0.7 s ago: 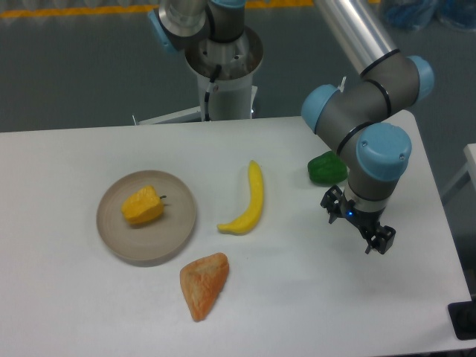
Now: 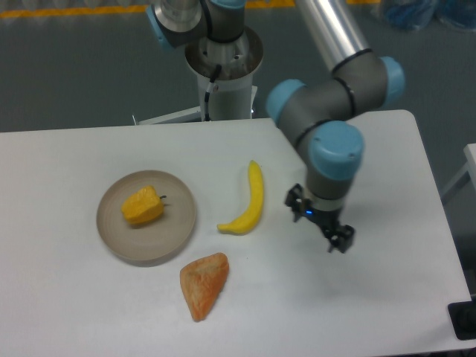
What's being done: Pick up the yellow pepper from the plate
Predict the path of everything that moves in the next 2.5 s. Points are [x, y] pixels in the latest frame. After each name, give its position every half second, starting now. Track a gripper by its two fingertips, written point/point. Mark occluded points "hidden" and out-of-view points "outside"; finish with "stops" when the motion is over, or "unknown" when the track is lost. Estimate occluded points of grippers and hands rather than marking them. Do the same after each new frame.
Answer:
yellow pepper: [143, 206] [143, 206] [143, 206] [143, 205] [155, 205] [231, 220]
gripper: [332, 247]/[299, 220] [237, 232]/[208, 205] [161, 216]/[140, 187] [149, 214]/[130, 185] [146, 204]/[146, 204] [238, 220]/[238, 220]

